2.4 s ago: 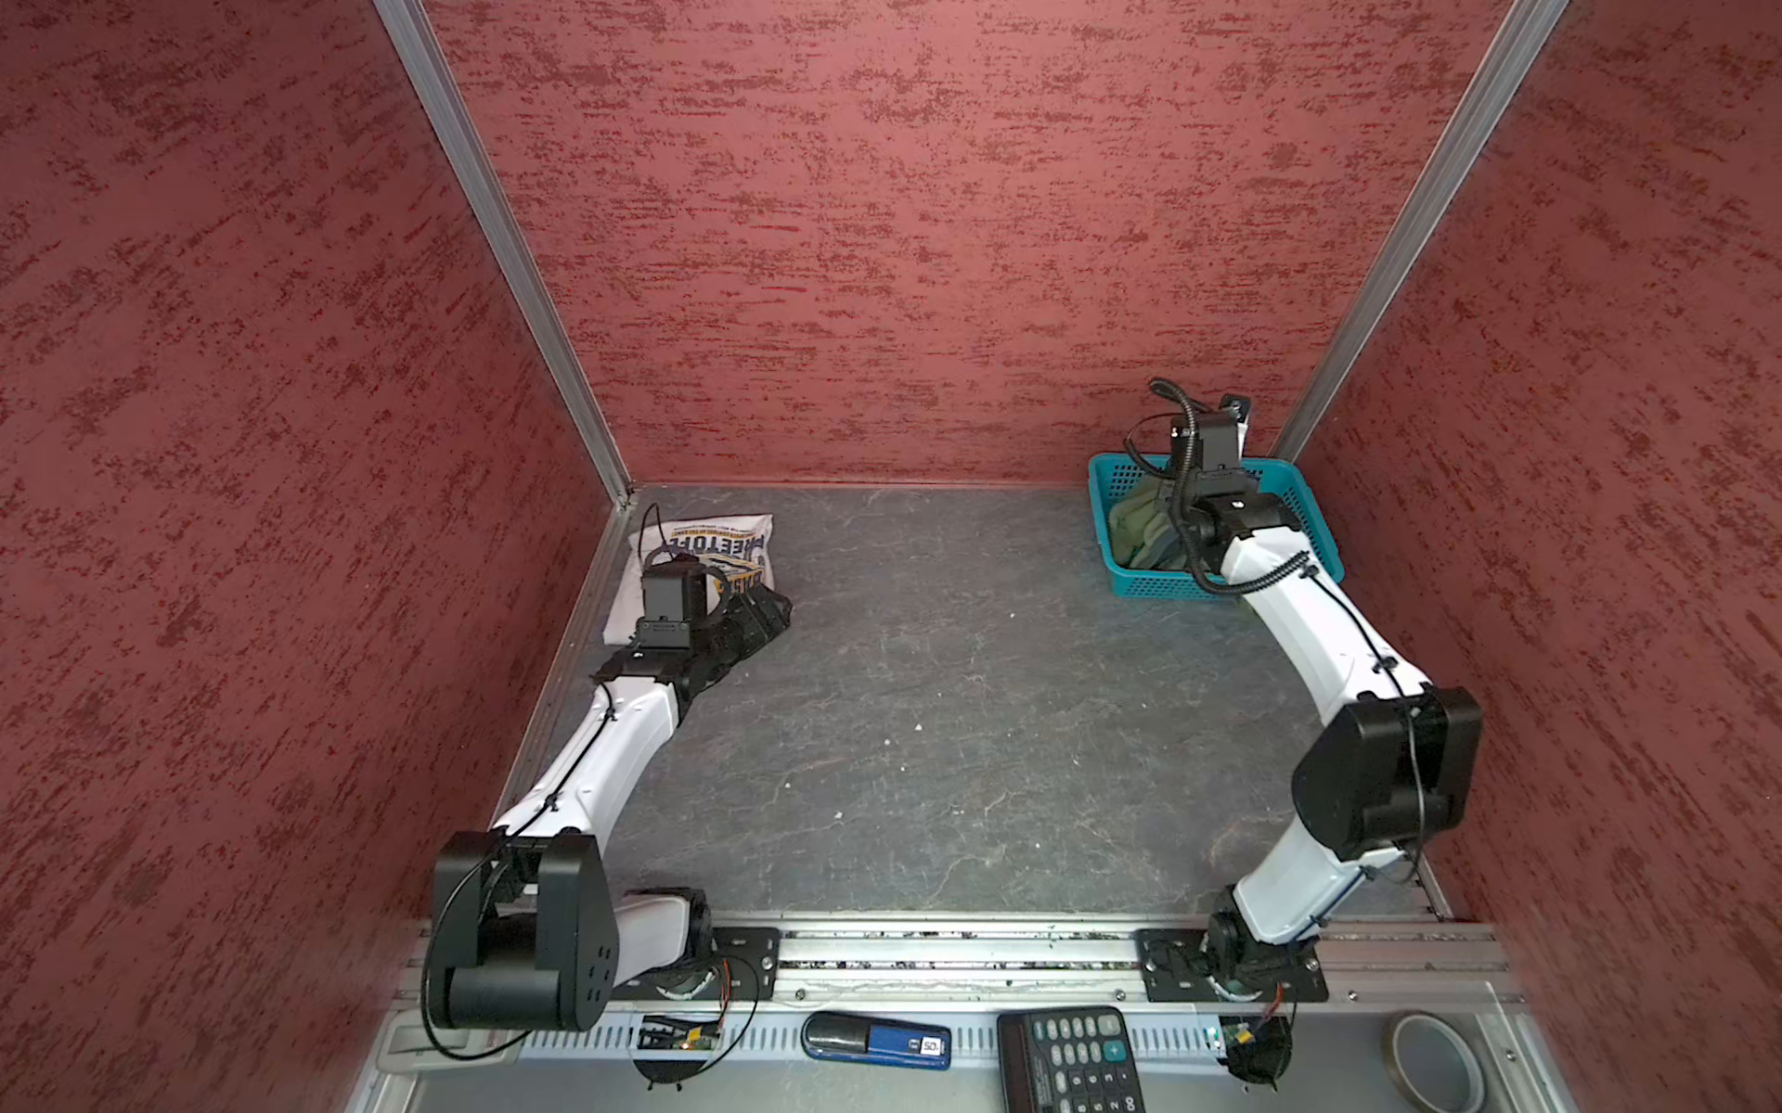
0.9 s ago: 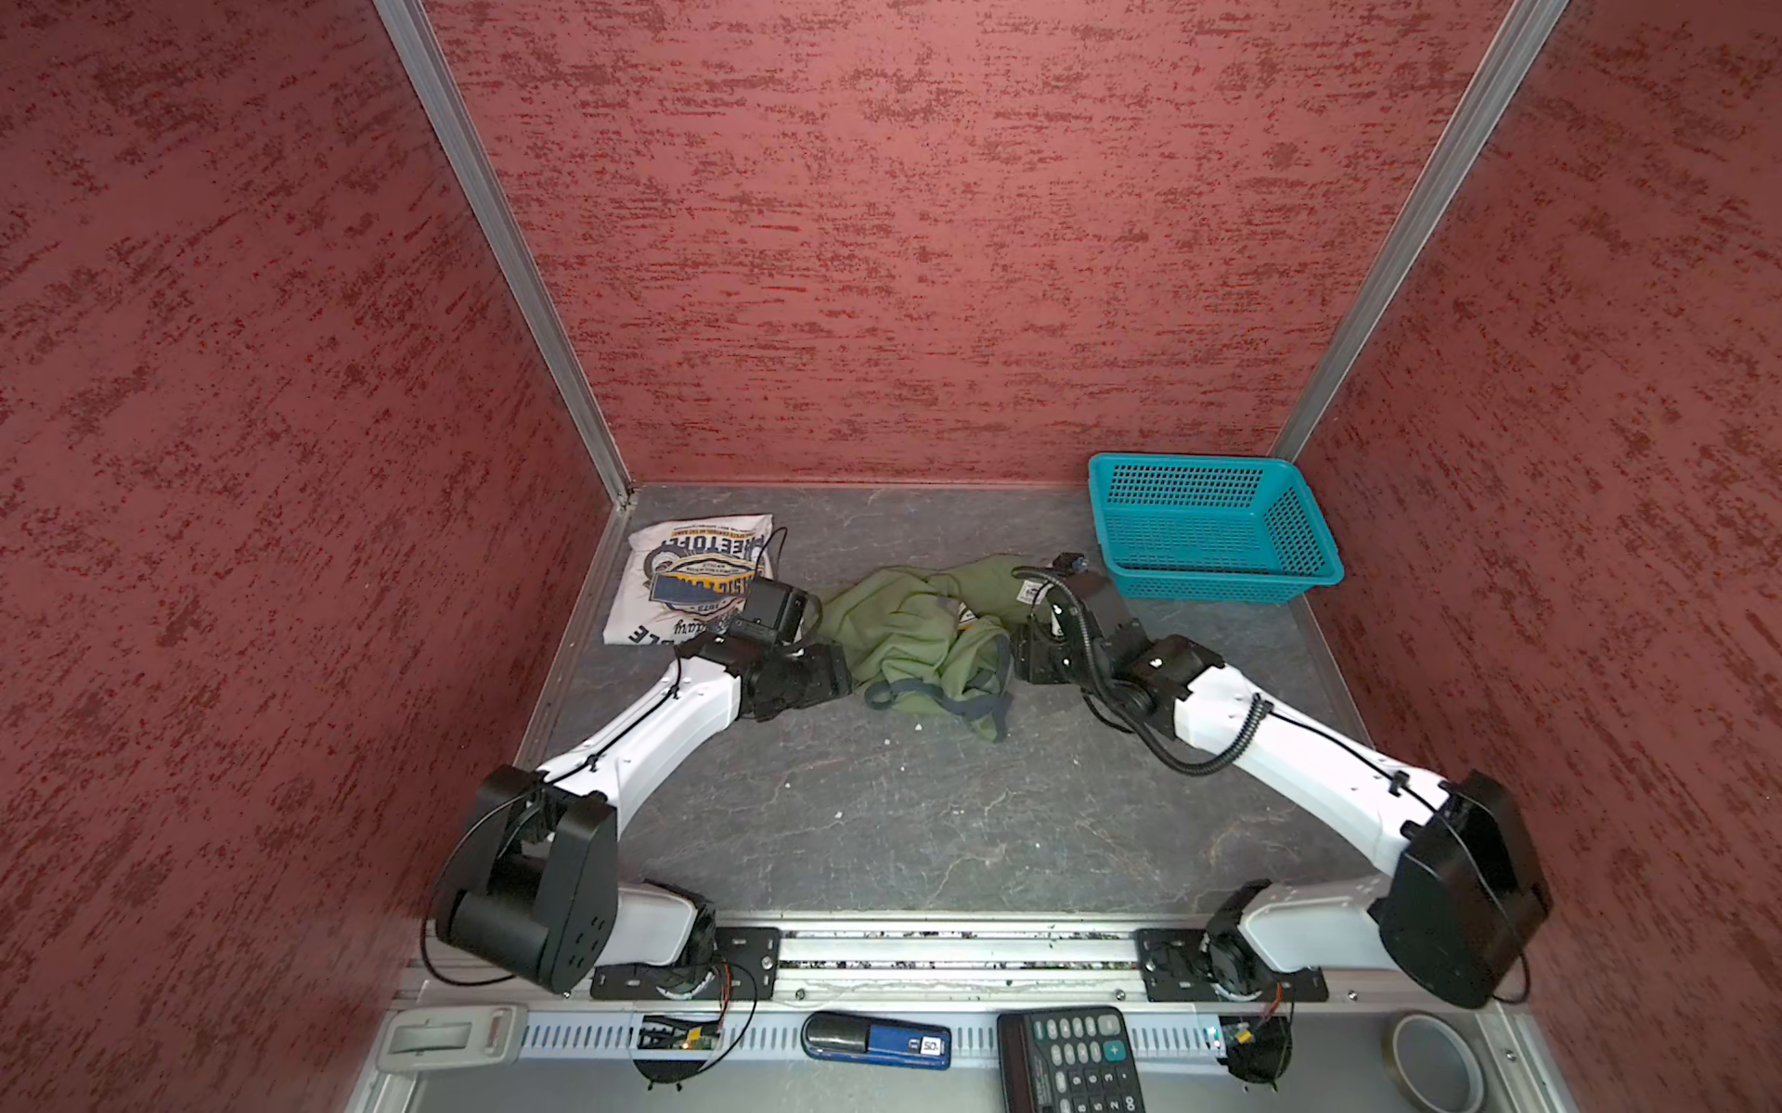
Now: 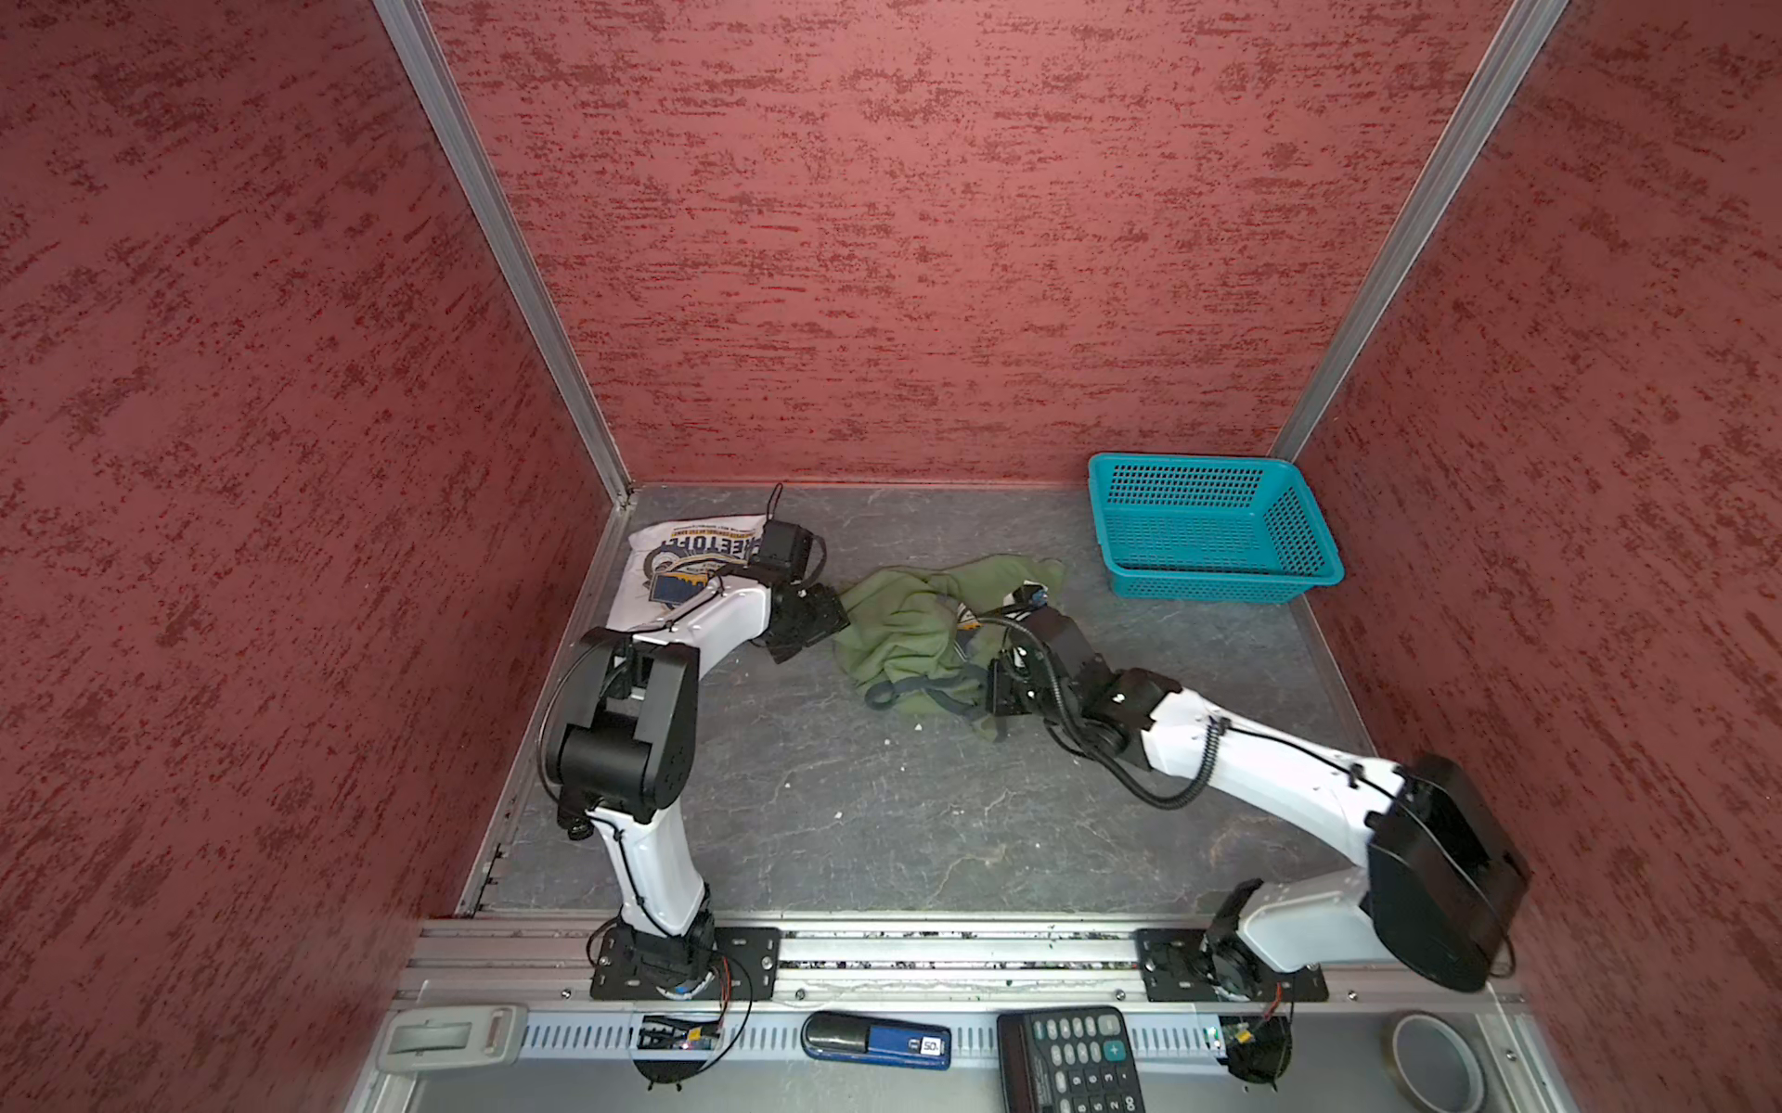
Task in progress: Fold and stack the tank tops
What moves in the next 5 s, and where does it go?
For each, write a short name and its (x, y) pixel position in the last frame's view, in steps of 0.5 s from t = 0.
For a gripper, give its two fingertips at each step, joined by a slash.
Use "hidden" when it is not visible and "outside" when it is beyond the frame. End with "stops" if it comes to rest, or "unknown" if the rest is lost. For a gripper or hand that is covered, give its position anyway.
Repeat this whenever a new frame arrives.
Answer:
green tank top: (938, 632) (941, 632) (961, 634) (933, 584) (930, 619) (927, 654) (927, 654) (922, 654) (912, 654) (901, 629) (888, 685)
robot's left gripper: (803, 644)/(843, 622) (796, 632)/(825, 613) (815, 605)/(815, 604) (698, 480)/(699, 479) (729, 596)/(730, 596) (730, 605)/(731, 604) (727, 608)/(727, 608) (726, 612)/(727, 612) (725, 612)/(726, 612) (636, 571)/(636, 570) (672, 672)/(672, 671)
robot's right gripper: (990, 670)/(991, 670) (1040, 687)/(1040, 687) (1100, 647)/(1101, 647) (1140, 569)/(1141, 570) (1048, 592)/(1072, 594) (1057, 662)/(1095, 667) (1057, 645)/(1097, 653) (1052, 691)/(1084, 697) (1055, 707)/(1061, 708) (1167, 617)/(1169, 617) (1121, 743)/(1155, 749)

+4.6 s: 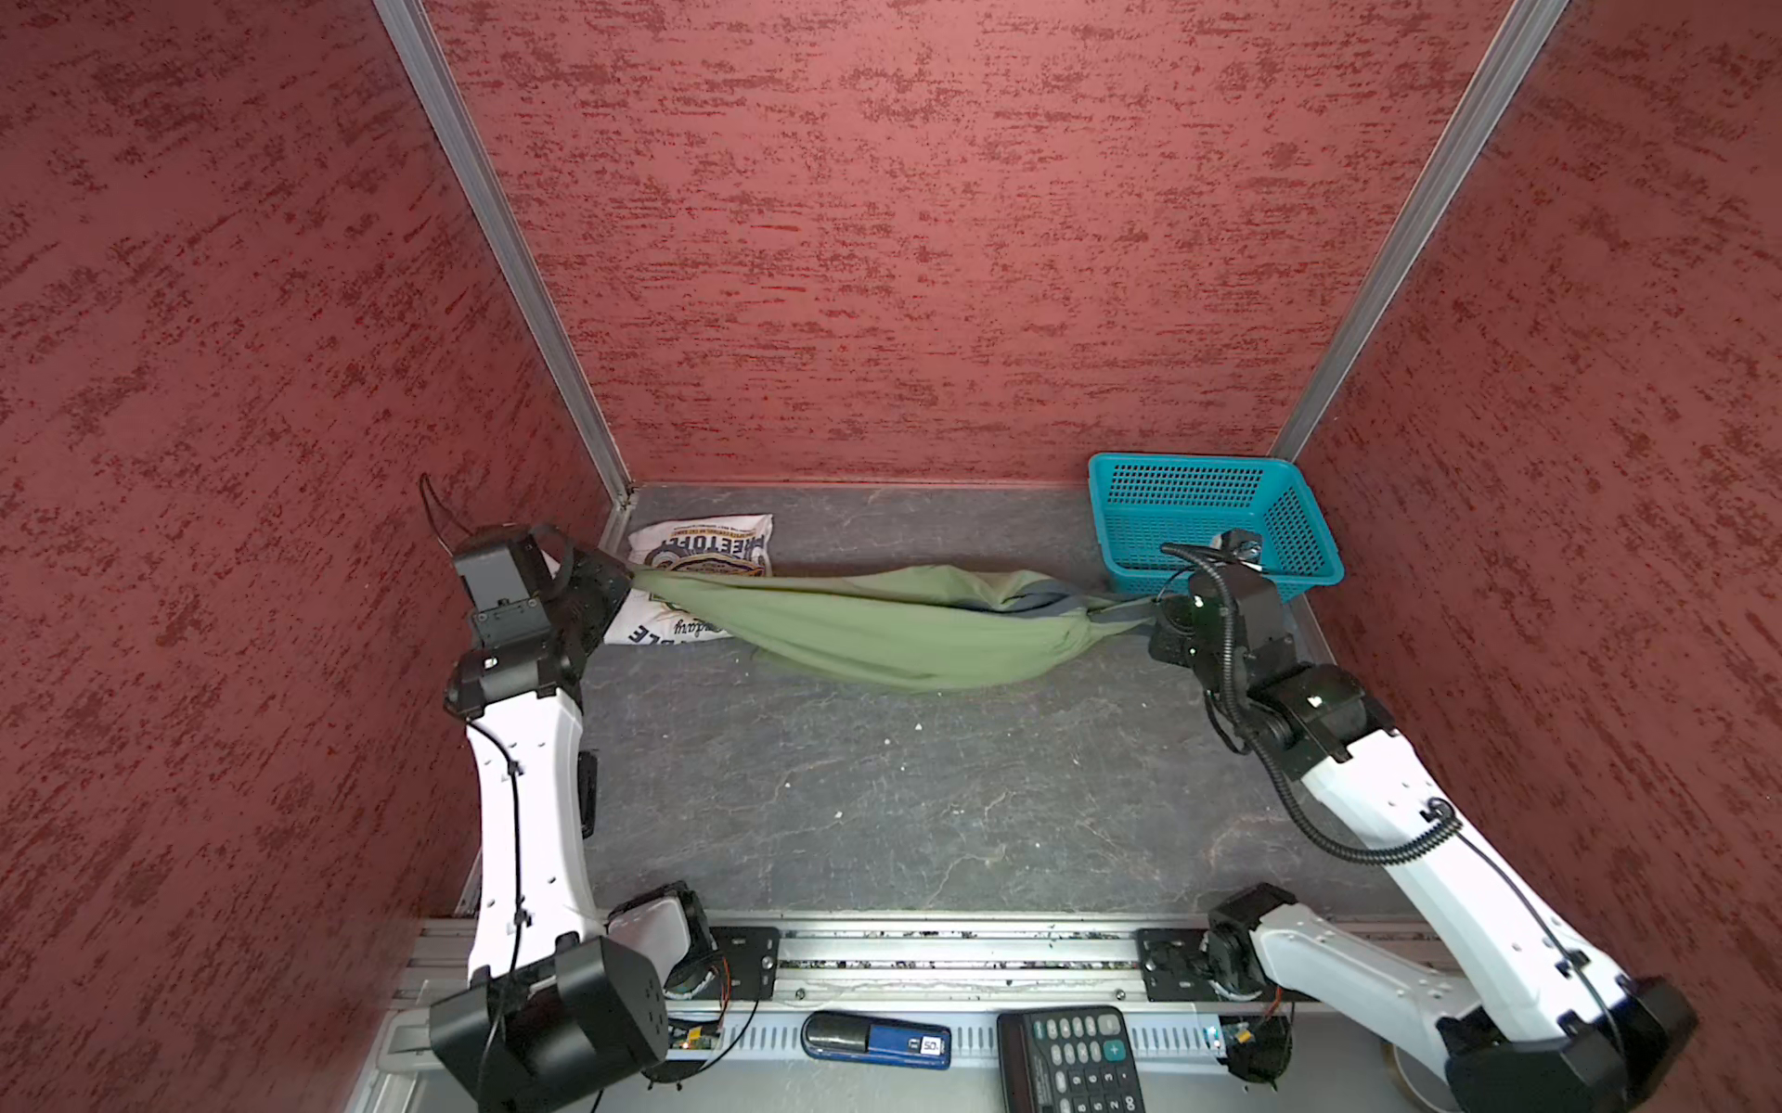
green tank top: (899, 620) (885, 701) (885, 701) (885, 703) (894, 708) (901, 643) (897, 666) (897, 682) stops
robot's left gripper: (620, 567)/(620, 566) (674, 674)/(674, 674) (672, 664)/(673, 664) (674, 663)/(674, 662) (675, 661)/(676, 660) (657, 590)/(657, 589) (694, 646)/(694, 645) (703, 703)/(703, 702) stops
robot's right gripper: (1180, 606)/(1182, 606) (1117, 731)/(1157, 739) (1033, 682)/(1066, 685) (1052, 701)/(1053, 701) (1092, 740)/(1093, 740) (1144, 598)/(1145, 598) (1125, 695)/(1132, 697) (1081, 703)/(1117, 709) (1068, 710)/(1098, 708) (1087, 686)/(1103, 683) (1102, 678)/(1104, 677)

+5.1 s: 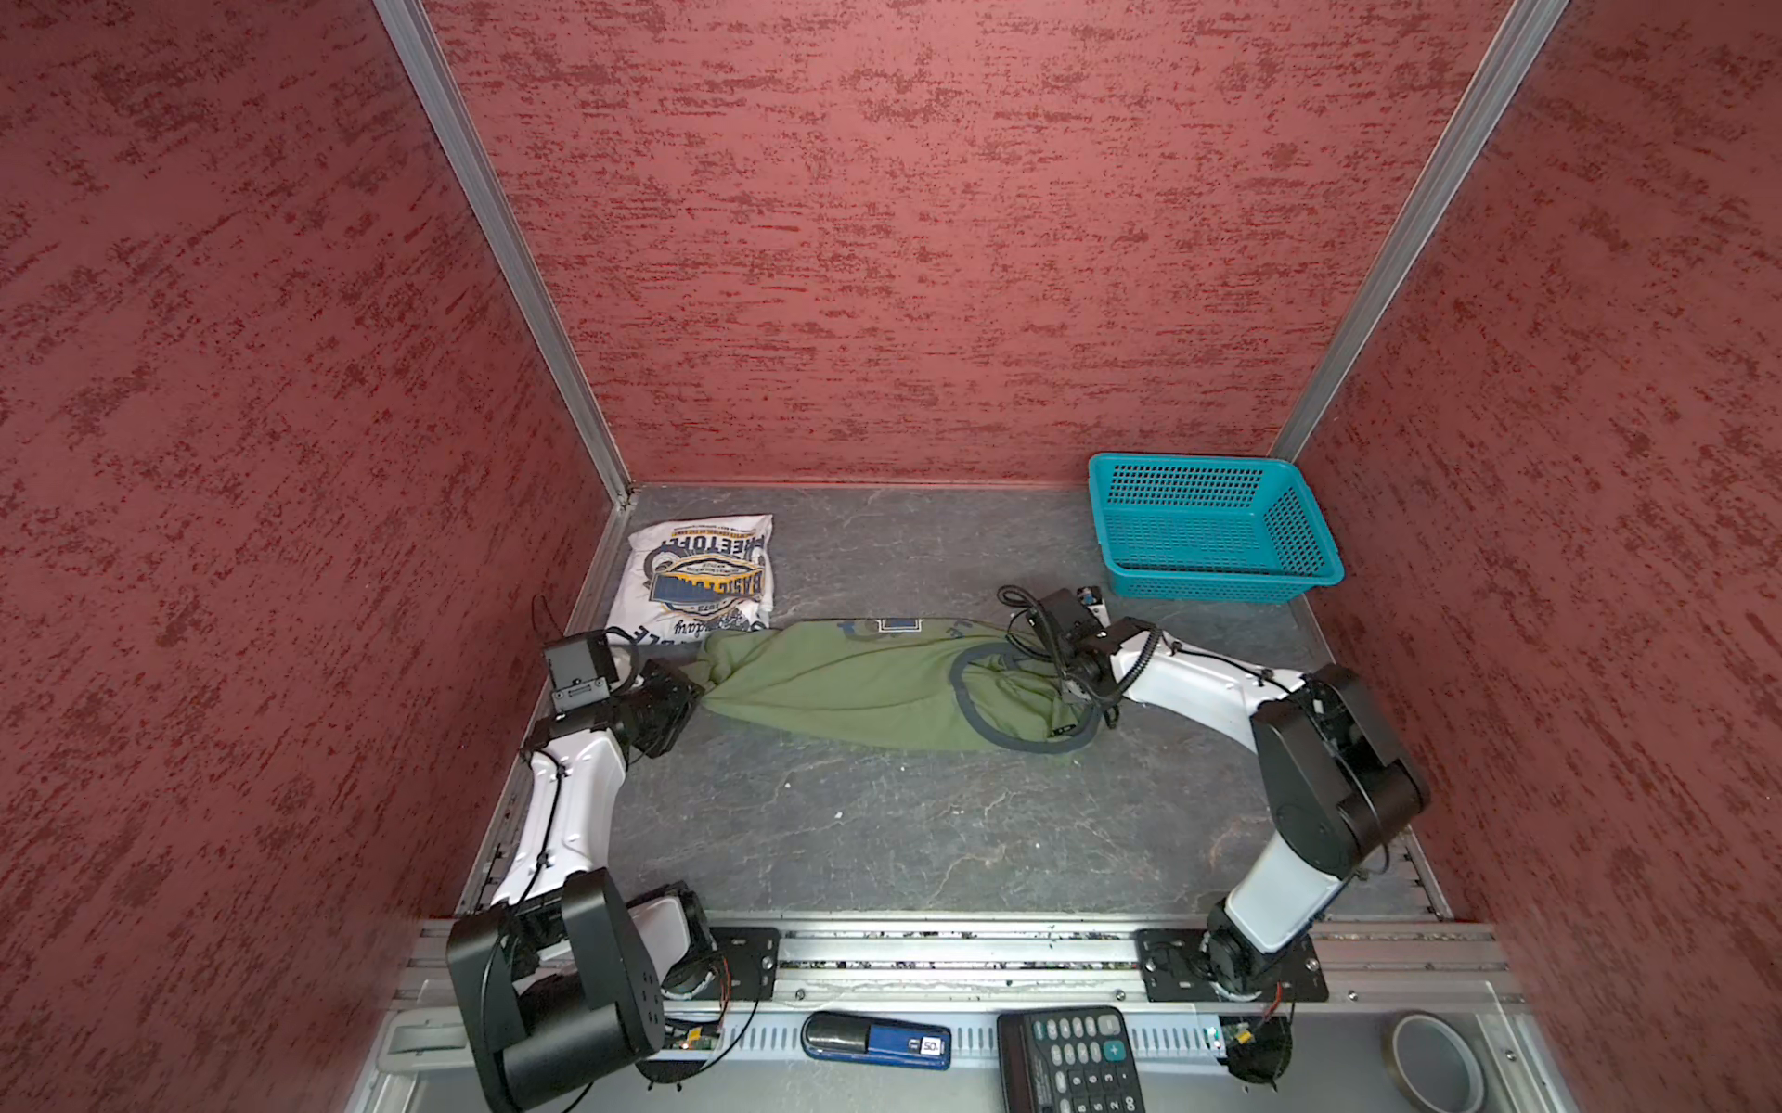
green tank top: (897, 684) (916, 672) (931, 704) (933, 714) (928, 715) (927, 715) (927, 714) (927, 708) stops
robot's left gripper: (701, 691)/(701, 690) (660, 621)/(660, 621) (723, 664)/(723, 664) (734, 693)/(735, 693) (729, 684)/(730, 684) (728, 682)/(729, 682) (728, 681)/(729, 681) (724, 680)/(724, 679) (729, 627)/(730, 626) (732, 639)/(732, 638) (734, 645)/(734, 644)
robot's right gripper: (1107, 674)/(1108, 674) (1206, 586)/(1207, 586) (1133, 647)/(1134, 647) (1096, 659)/(1137, 662) (960, 742)/(983, 741) (955, 748)/(982, 747) (958, 733)/(962, 733) (985, 696)/(988, 696) (1006, 625)/(1009, 625) (986, 621)/(1014, 621) (1038, 631)/(1072, 630)

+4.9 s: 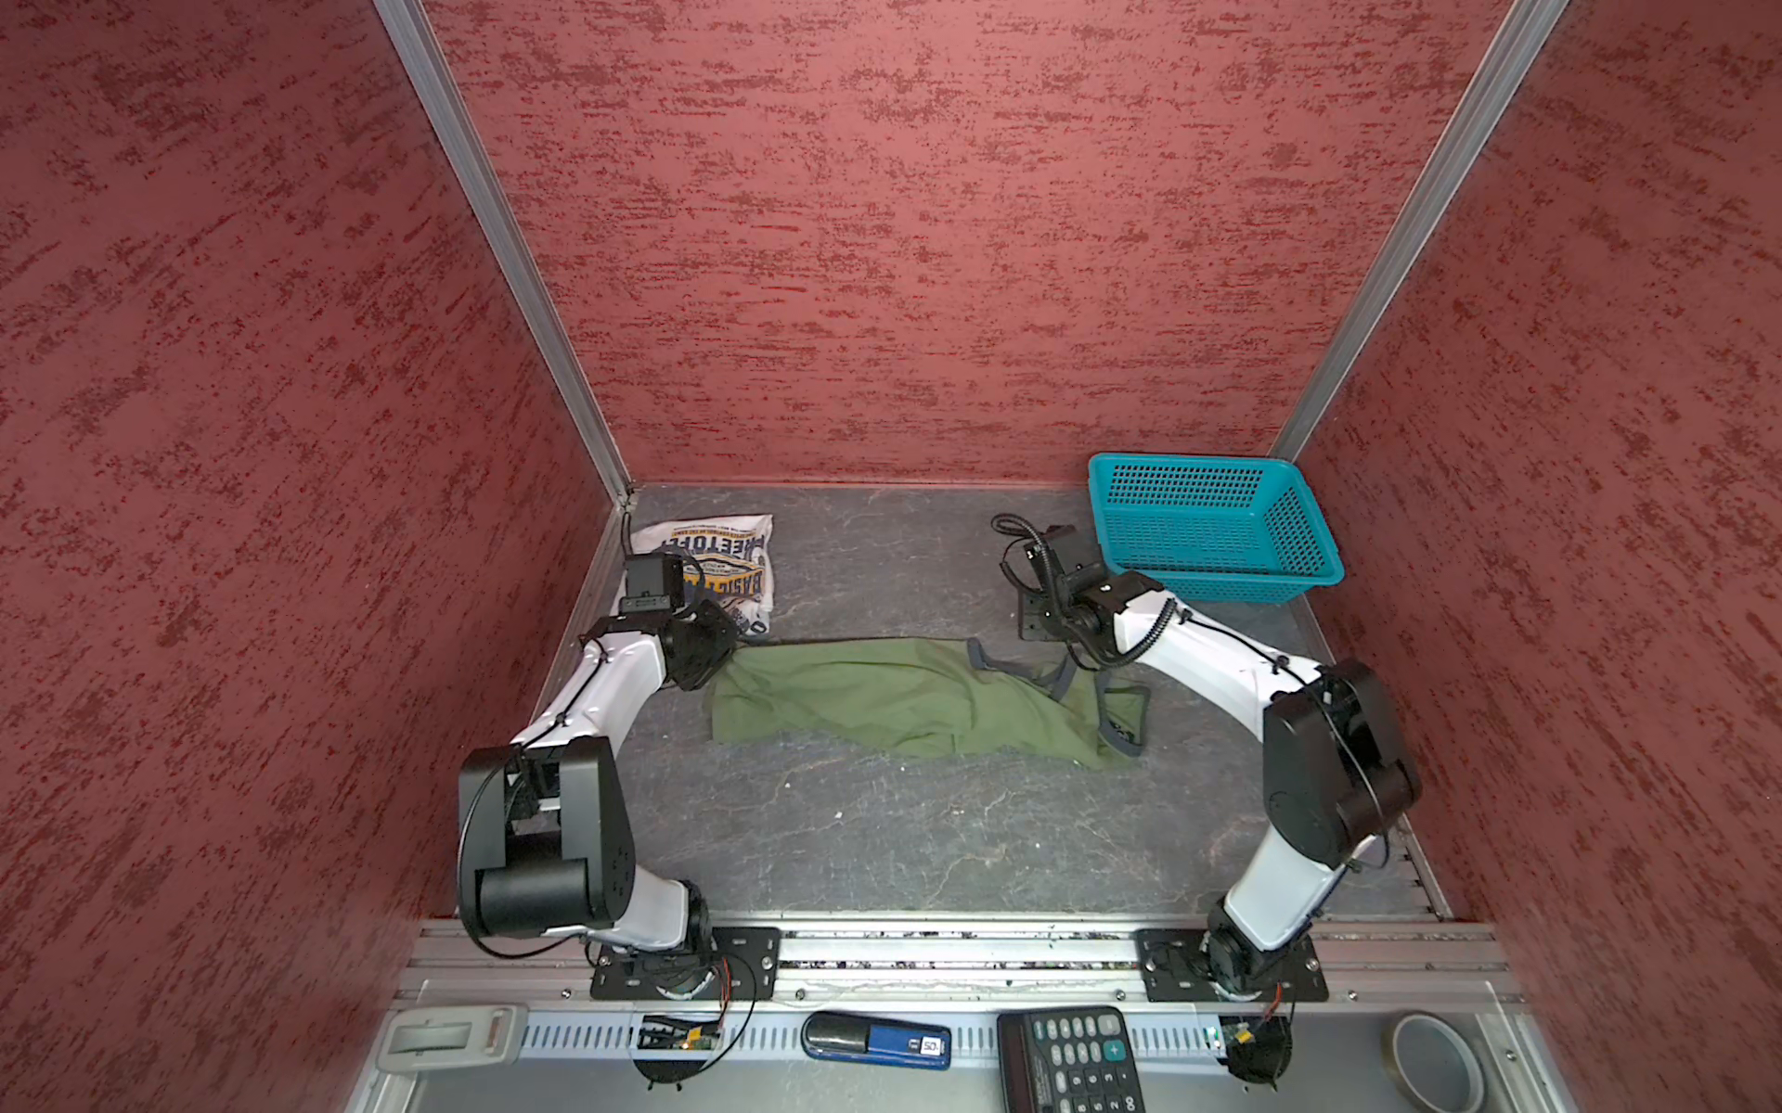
green tank top: (930, 696) (930, 695) (928, 693) (905, 633) (905, 558) (905, 445) (950, 520) (928, 580) (904, 560) (928, 569) (936, 615)
robot's left gripper: (733, 645)/(733, 645) (735, 643)/(736, 642) (732, 638)/(732, 637) (634, 564)/(634, 563) (634, 416)/(634, 416) (657, 309)/(658, 308) (629, 455)/(629, 455) (616, 445)/(616, 445) (621, 447)/(621, 446) (616, 446)/(616, 445) (555, 490)/(556, 489)
robot's right gripper: (1025, 614)/(1059, 614) (1058, 656)/(1086, 653) (1096, 633)/(1099, 632) (1201, 533)/(1204, 533) (1264, 379)/(1268, 380) (1244, 290)/(1247, 291) (1261, 445)/(1264, 446) (1291, 431)/(1294, 433) (1260, 426)/(1263, 427) (1227, 471)/(1230, 471) (1424, 500)/(1427, 501)

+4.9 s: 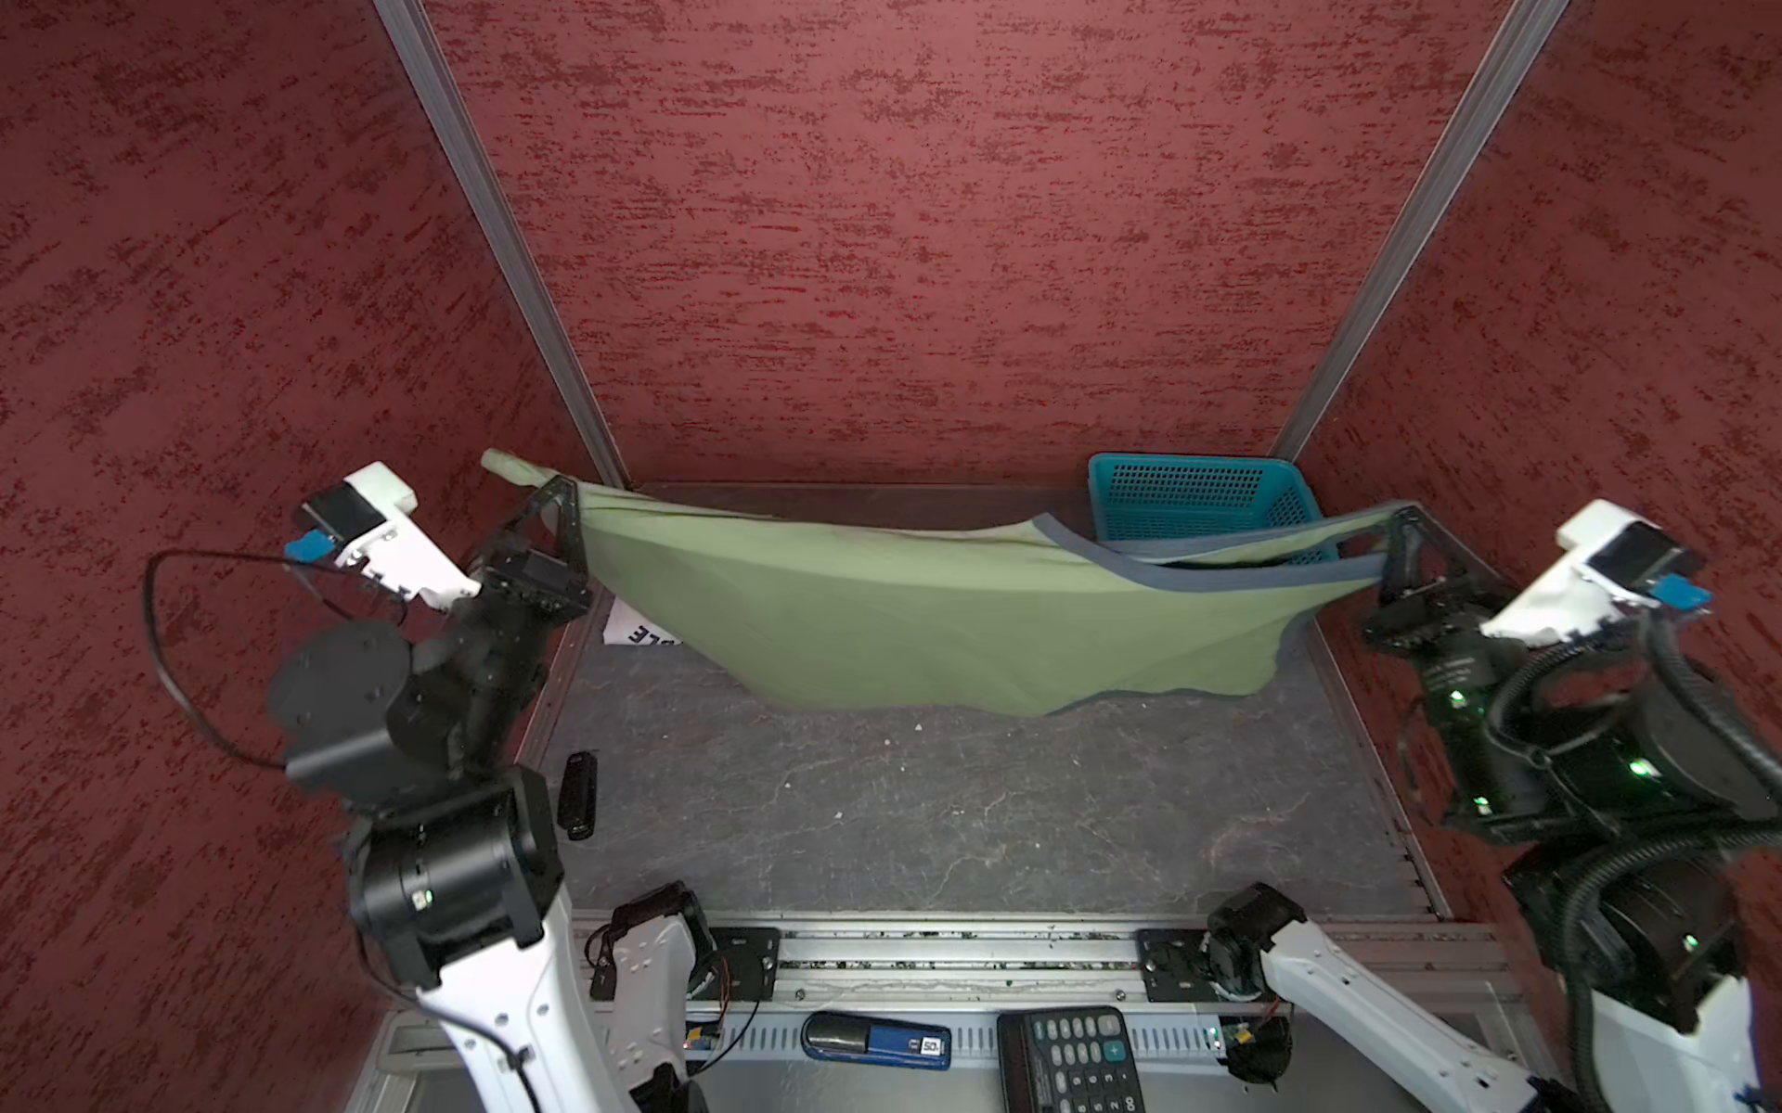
green tank top: (947, 604) (893, 660) (885, 692) (885, 710) stops
robot's left gripper: (564, 479)/(565, 478) (670, 452)/(670, 451) (710, 531)/(740, 502) (681, 640)/(720, 601) (680, 760)/(711, 713) (682, 769)/(712, 721) (680, 768)/(710, 720) (683, 773)/(716, 725) (677, 813)/(714, 755) (727, 757)/(774, 714) (800, 765)/(850, 735)
robot's right gripper: (1389, 505)/(1393, 506) (1242, 465)/(1245, 466) (1096, 531)/(1143, 537) (1133, 605)/(1177, 618) (1126, 690)/(1155, 705) (1144, 692)/(1145, 693) (1133, 627)/(1134, 627) (1132, 630)/(1133, 630) (1186, 738)/(1187, 739) (1172, 721)/(1214, 751) (1109, 669)/(1151, 688)

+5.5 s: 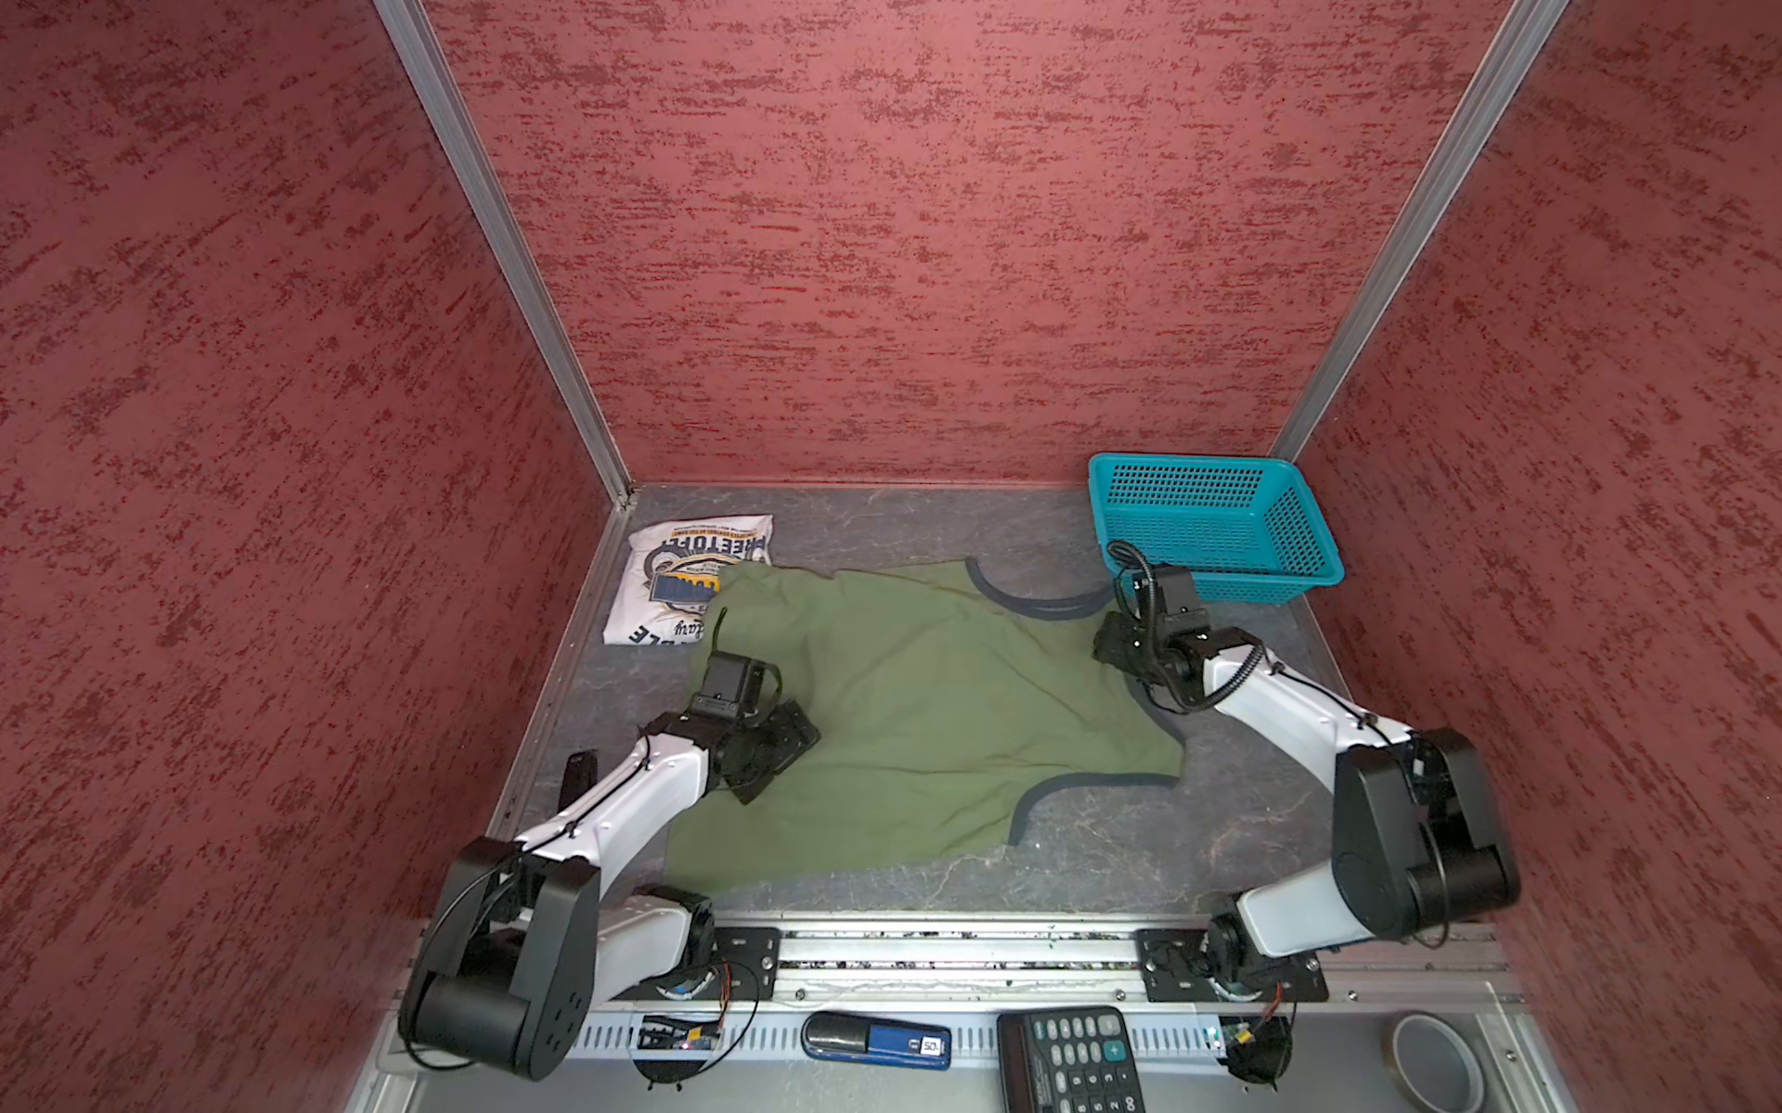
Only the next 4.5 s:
robot's left gripper: (772, 776)/(816, 737) (727, 809)/(771, 763) (726, 809)/(770, 763) (725, 810)/(769, 764) (723, 811)/(768, 765) (727, 809)/(773, 763) (725, 637)/(775, 599) (701, 562)/(733, 536) (719, 584)/(741, 566) (726, 576)/(732, 571)
robot's right gripper: (1095, 637)/(1130, 650) (1056, 624)/(1083, 629) (1077, 608)/(1103, 612) (1091, 617)/(1110, 619) (1113, 614)/(1113, 614) (1111, 610)/(1132, 612) (1081, 585)/(1116, 590) (1019, 575)/(1049, 580) (996, 557)/(1024, 560) (963, 558)/(989, 561)

